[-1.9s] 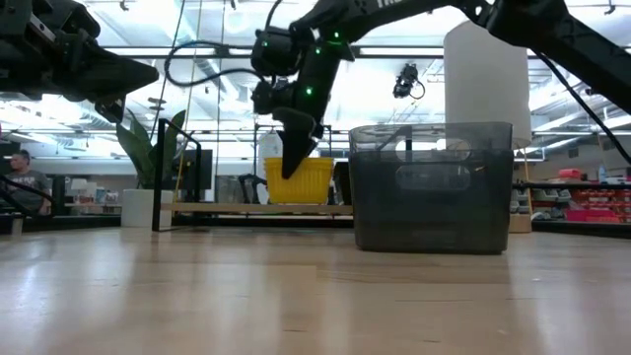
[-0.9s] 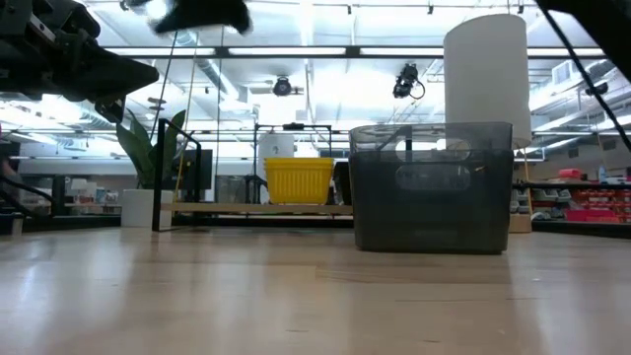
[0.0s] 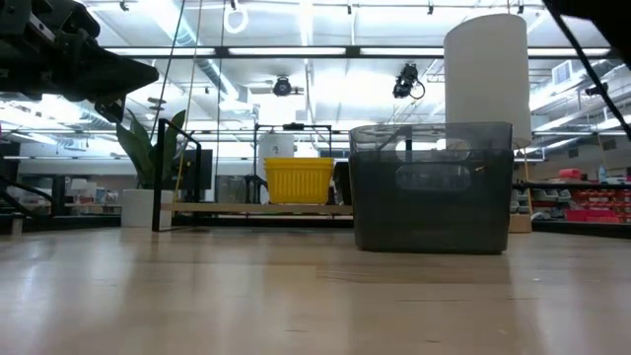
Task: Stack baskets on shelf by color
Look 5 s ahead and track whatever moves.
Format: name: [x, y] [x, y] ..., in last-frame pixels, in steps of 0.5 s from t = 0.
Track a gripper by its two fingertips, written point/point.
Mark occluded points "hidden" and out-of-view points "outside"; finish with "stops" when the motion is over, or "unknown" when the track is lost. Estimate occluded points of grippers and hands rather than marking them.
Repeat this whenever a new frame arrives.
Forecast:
robot's right gripper: outside outside outside outside/[24, 92] outside outside outside outside outside outside outside

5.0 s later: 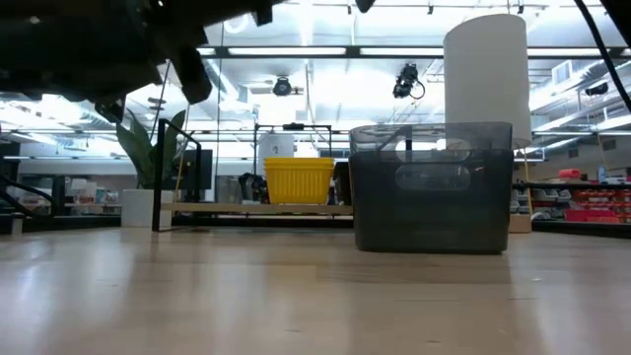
translucent gray plastic basket: hidden hidden hidden hidden hidden [87, 180] [153, 181] [153, 181] [153, 181] [151, 180] [133, 161]
robot's right gripper: outside outside outside outside [53, 134]/[88, 140] [191, 135]/[204, 136] [284, 127]/[280, 125] [354, 132]/[315, 124] [322, 133]/[281, 120] [311, 194]/[275, 182] [283, 210]/[281, 209]

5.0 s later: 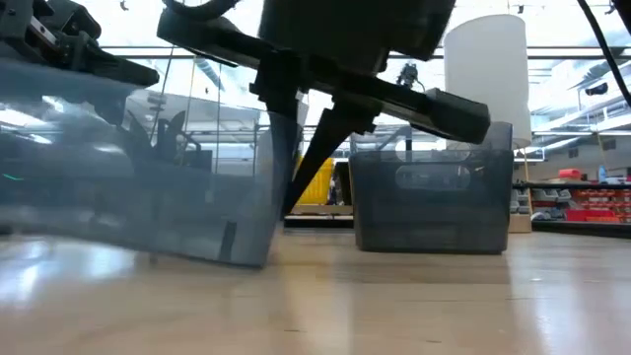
translucent gray plastic basket: [133, 161] [173, 62] [237, 15] [338, 48] [405, 75] [439, 106] [452, 136] [447, 150] stops
translucent gray plastic basket: [431, 177] [431, 177] [431, 177] [431, 177] [432, 176] [446, 176] [454, 176] [448, 176] stops
translucent gray plastic basket: [432, 201] [432, 201] [432, 201] [432, 201] [433, 201] [447, 201] [455, 201] [449, 201] stops
robot's right gripper: [283, 210]/[281, 209] [221, 68]/[220, 68] outside [362, 14]/[362, 14] [371, 62]/[371, 62] [421, 114]/[421, 115] [435, 123]/[432, 125] [422, 82]/[417, 92] [372, 11]/[368, 28] [389, 8]/[386, 22] outside

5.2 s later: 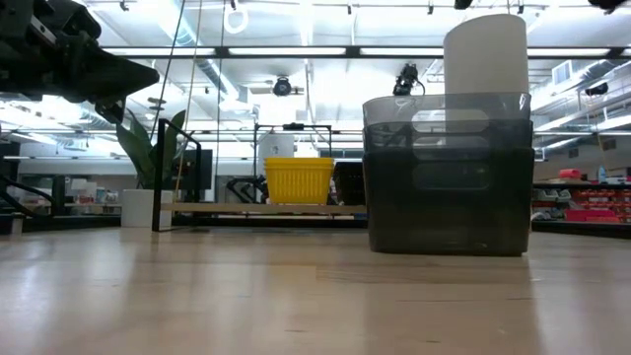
robot's left gripper: [155, 90]/[153, 87] [154, 68]/[153, 64] [166, 34]/[165, 33] [233, 34]/[233, 31] [321, 51]/[321, 45] [376, 34]/[378, 27] [392, 42]/[393, 36] [411, 62]/[413, 56] [467, 54]/[472, 45] [464, 100]/[473, 96] [447, 118]/[467, 112]
robot's right gripper: outside outside outside outside outside/[498, 2] outside outside [513, 35]/[508, 40] [500, 65]/[499, 66] stops

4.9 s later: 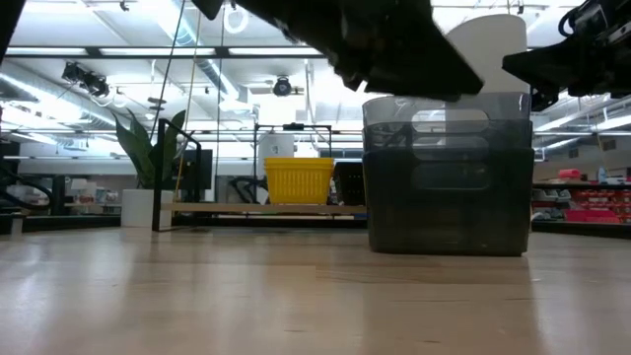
translucent gray plastic basket: [447, 150] [447, 150] [442, 149] [422, 151] [393, 153] [325, 151] [256, 150] [201, 146] [203, 136] [205, 126] [207, 121]
translucent gray plastic basket: [448, 176] [448, 176] [443, 175] [423, 176] [393, 177] [324, 175] [255, 173] [200, 169] [202, 157] [204, 144] [205, 136]
translucent gray plastic basket: [449, 201] [449, 201] [443, 201] [423, 201] [393, 201] [324, 199] [255, 197] [199, 192] [201, 177] [202, 162] [203, 152]
robot's left gripper: [451, 111]/[471, 103] [449, 116]/[467, 109] [431, 141]/[446, 139] [424, 152]/[434, 152] [417, 162]/[418, 162] [353, 162]/[353, 162] [233, 166]/[230, 167] [135, 181]/[120, 188] [114, 183]/[112, 184] [134, 135]/[133, 136] [174, 143]/[173, 144]

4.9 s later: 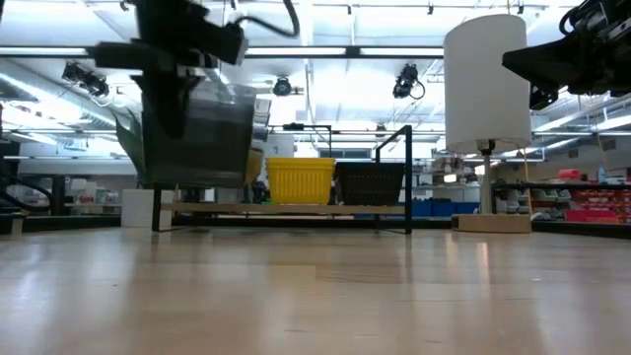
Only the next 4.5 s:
translucent gray plastic basket: [207, 118] [207, 131] [207, 143] [207, 152] stops
translucent gray plastic basket: [205, 134] [206, 146] [207, 157] [207, 165] stops
translucent gray plastic basket: [203, 150] [204, 160] [205, 170] [206, 177] stops
robot's left gripper: [171, 142]/[170, 143] [178, 152]/[177, 153] [184, 159]/[182, 160] [189, 156]/[184, 159] [201, 117]/[199, 120] outside [174, 27]/[166, 14] [177, 62]/[173, 54] [189, 80]/[188, 79] [178, 102]/[178, 102]

